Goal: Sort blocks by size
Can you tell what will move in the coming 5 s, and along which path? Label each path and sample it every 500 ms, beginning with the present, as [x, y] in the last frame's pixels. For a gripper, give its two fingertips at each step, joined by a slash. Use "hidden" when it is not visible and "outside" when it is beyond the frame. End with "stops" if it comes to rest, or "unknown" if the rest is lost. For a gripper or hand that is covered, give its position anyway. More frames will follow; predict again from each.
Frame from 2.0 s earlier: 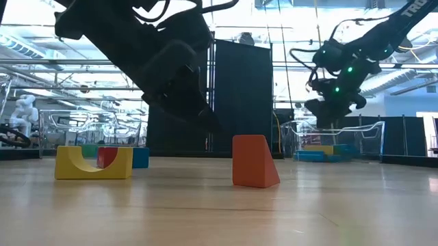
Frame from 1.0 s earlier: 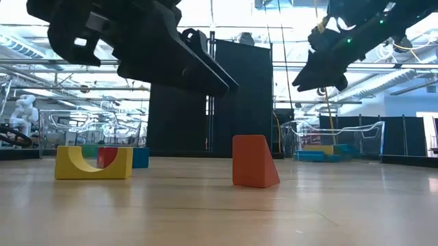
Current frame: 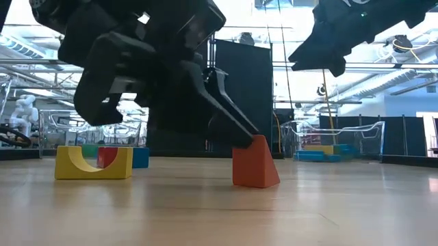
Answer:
orange wedge block: [253, 163] [253, 163] [267, 143] [237, 119] [196, 99] [153, 96] [124, 95] [102, 104] [89, 122] [88, 129] [85, 147]
robot's left gripper: [261, 123]/[256, 127] [254, 135]/[250, 138] [256, 125]/[256, 125] [227, 98]/[227, 98] [193, 83]/[193, 83] [153, 83]/[153, 83] [122, 84]/[122, 84] [101, 89]/[102, 89] [88, 113]/[88, 113] stops

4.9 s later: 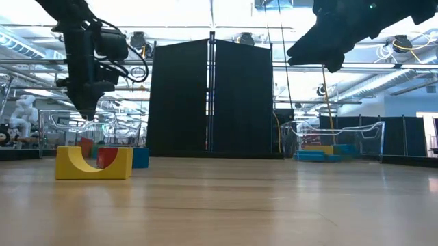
red block: [109, 158] [109, 158] [109, 158] [109, 158] [109, 158] [109, 158] [109, 158] [110, 158] [110, 158] [103, 135] [83, 83]
robot's left gripper: [87, 114]/[91, 115] [101, 90]/[104, 90] [113, 74]/[113, 71] [118, 70]/[116, 65] [124, 110]/[120, 108] [120, 135]/[116, 136] [129, 137]/[128, 137] [118, 141]/[120, 141] [118, 157]/[120, 159] [118, 133]/[118, 133] [82, 61]/[81, 60]
robot's right gripper: [289, 54]/[290, 62] [291, 52]/[291, 60] [292, 50]/[292, 59] [292, 51]/[292, 59] [288, 65]/[288, 72] stops

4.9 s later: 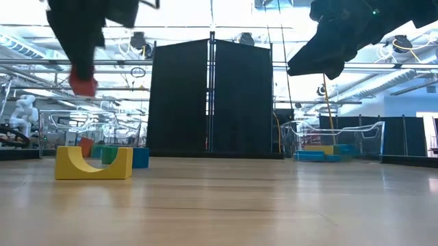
robot's left gripper: [92, 77]/[92, 76] outside outside outside outside outside outside outside [38, 54]/[38, 49] [97, 70]/[100, 68] [134, 83]/[139, 82]
robot's right gripper: [290, 66]/[290, 73] [291, 67]/[291, 75] [292, 66]/[292, 73] [290, 62]/[290, 70] [283, 60]/[283, 66] [274, 65]/[274, 69] [269, 60]/[268, 65] stops

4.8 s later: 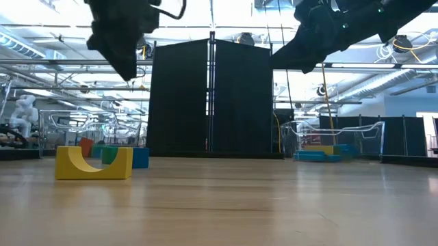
green arch block: [118, 156] [118, 156] [118, 156] [117, 156] [117, 152] [116, 131] [109, 99] [81, 57] [3, 30] hidden hidden
robot's left gripper: [129, 74]/[134, 71] [133, 103]/[137, 104] [128, 134]/[131, 136] [114, 156]/[117, 159] [118, 153]/[119, 153] [116, 134]/[117, 134] [111, 103]/[112, 103] [88, 66]/[89, 65] outside outside outside

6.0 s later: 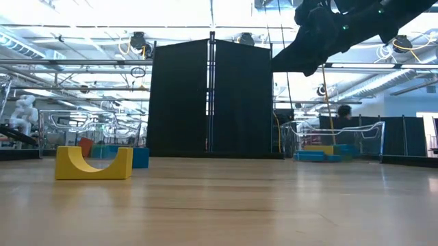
yellow arch block: [94, 164] [94, 164] [94, 164] [94, 164] [94, 164] [94, 164] [94, 164] [94, 164] [94, 154] [87, 95] [66, 22]
robot's left gripper: outside outside [78, 21]/[75, 13] [108, 58]/[99, 54] [109, 117]/[84, 124] [101, 146]/[72, 151] [101, 147]/[82, 148] [97, 164]/[77, 169] [93, 165]/[82, 168] [84, 100]/[78, 96] [43, 17]/[36, 5]
robot's right gripper: [270, 65]/[270, 70] [272, 61]/[271, 67] [281, 67]/[279, 73] [293, 69]/[293, 76] [304, 63]/[304, 71] [307, 60]/[306, 69] stops

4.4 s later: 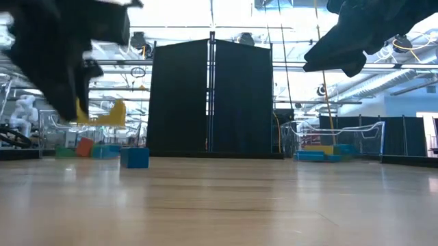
yellow arch block: [92, 113] [66, 22] hidden hidden hidden hidden hidden hidden hidden hidden hidden
robot's left gripper: [88, 120]/[80, 117] [63, 25]/[57, 14] outside outside outside outside outside outside [46, 47]/[30, 27] [117, 64]/[110, 55] [139, 116]/[147, 116]
robot's right gripper: [307, 60]/[306, 69] [307, 60]/[306, 69] [309, 58]/[307, 68] [309, 58]/[308, 67] [309, 58]/[308, 67] [309, 58]/[308, 67] [309, 58]/[308, 68] [309, 58]/[308, 67] [311, 59]/[308, 68] [312, 61]/[309, 69] [317, 74]/[315, 81]

